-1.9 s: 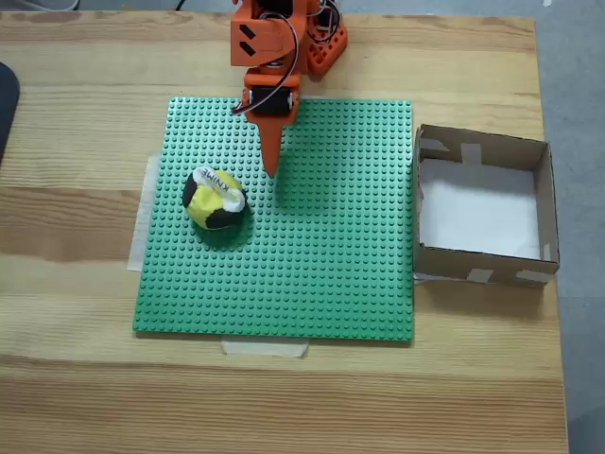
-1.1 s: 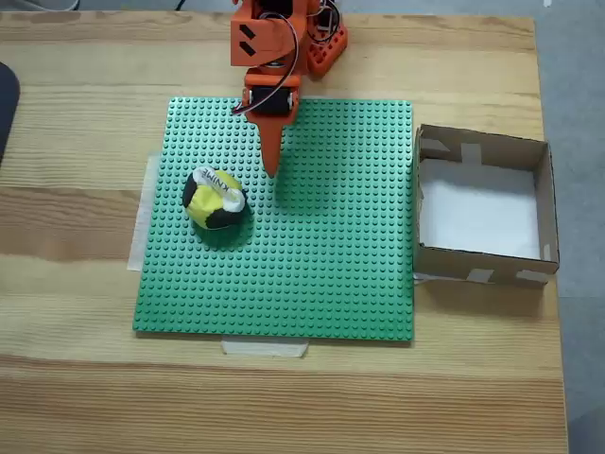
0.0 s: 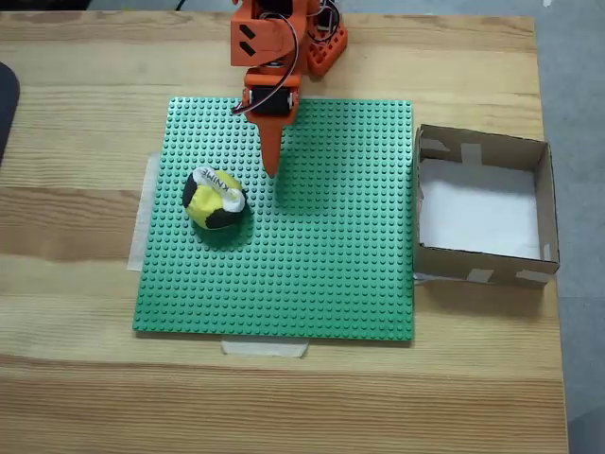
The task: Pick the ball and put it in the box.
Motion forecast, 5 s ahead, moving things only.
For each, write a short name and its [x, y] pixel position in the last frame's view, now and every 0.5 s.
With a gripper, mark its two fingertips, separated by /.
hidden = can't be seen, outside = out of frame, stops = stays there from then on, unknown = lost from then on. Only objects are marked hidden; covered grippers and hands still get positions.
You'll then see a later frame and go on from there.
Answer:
orange robot gripper: [270, 175]/[272, 173] [270, 175]/[272, 173] [270, 175]/[272, 173] [270, 175]/[272, 173] [270, 173]/[272, 171] [270, 171]/[272, 169] [268, 166]/[269, 165] [251, 157]/[254, 156] [226, 150]/[232, 149] [208, 175]/[227, 148] [203, 195]/[227, 160]

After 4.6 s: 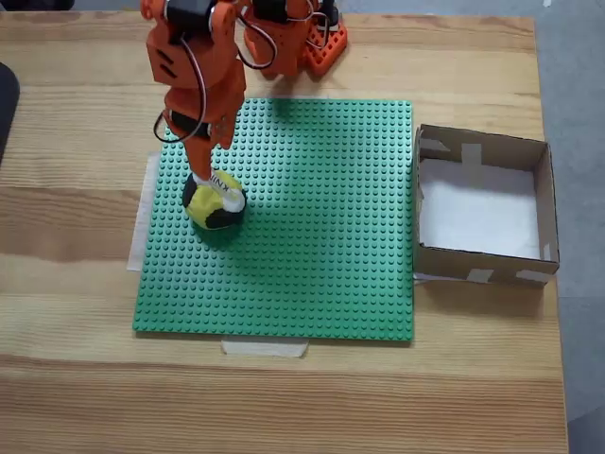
yellow, black and white ball: [214, 199] [215, 199] [217, 200] [217, 201] [216, 201] [215, 201] [279, 187] [392, 163] [467, 146] [491, 159] [497, 179]
orange robot gripper: [204, 180]/[226, 148] [202, 198]/[227, 163] [200, 217]/[228, 178] [202, 219]/[226, 184] [205, 210]/[223, 184] [207, 204]/[220, 184] [276, 190]/[281, 170] [396, 164]/[389, 148] [473, 147]/[459, 133] [497, 162]/[482, 147] [506, 176]/[491, 161]

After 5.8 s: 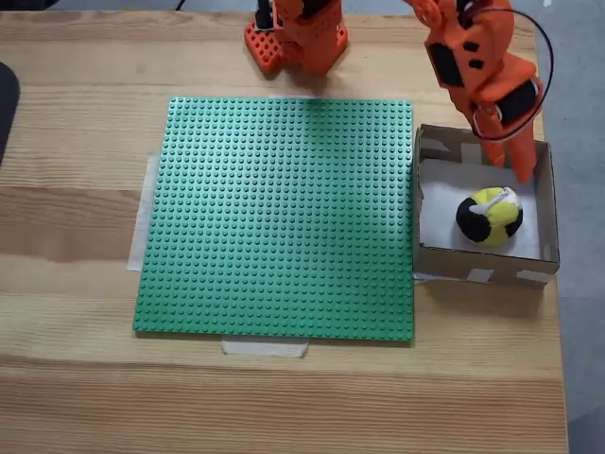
orange robot gripper: [525, 181]/[498, 166] [486, 158]/[468, 146] [390, 160]/[385, 151] [309, 170]/[309, 167] [282, 173]/[283, 171] [279, 176]/[281, 174] [277, 176]/[279, 174] [274, 176]/[275, 173] stops

